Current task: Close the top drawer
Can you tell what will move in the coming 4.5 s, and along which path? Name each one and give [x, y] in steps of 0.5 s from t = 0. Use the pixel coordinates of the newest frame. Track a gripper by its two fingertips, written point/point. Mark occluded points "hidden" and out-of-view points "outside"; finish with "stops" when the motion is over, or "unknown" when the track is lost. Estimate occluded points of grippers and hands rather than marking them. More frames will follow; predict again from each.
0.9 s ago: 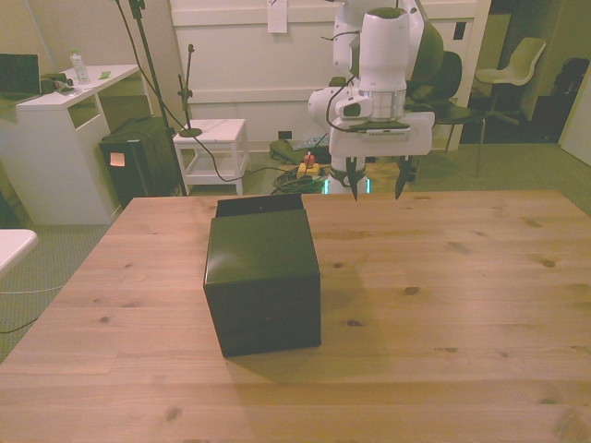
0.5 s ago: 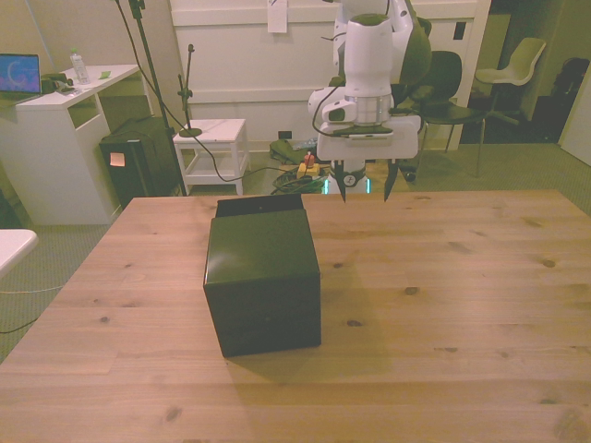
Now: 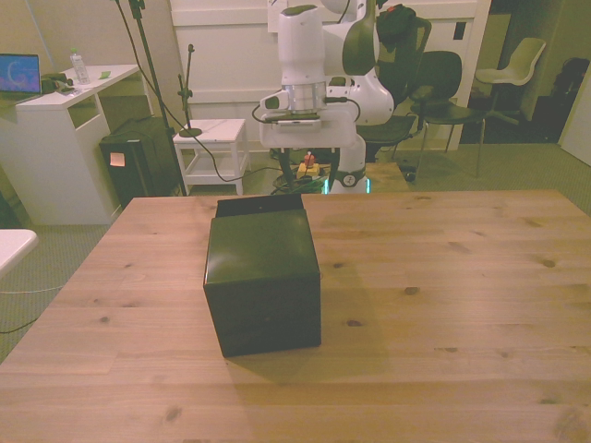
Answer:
black top drawer: [260, 223] [260, 223] [260, 223] [260, 223] [259, 224] [256, 226] [257, 229] [258, 237] hidden hidden
gripper: [298, 187]/[333, 187] [273, 183]/[309, 184] [262, 186]/[299, 189] [262, 198]/[285, 201] [266, 208]/[278, 210] [263, 210]/[263, 210] [253, 213]/[253, 213] [245, 223]/[245, 223] [241, 230]/[241, 230] [257, 228]/[257, 228]

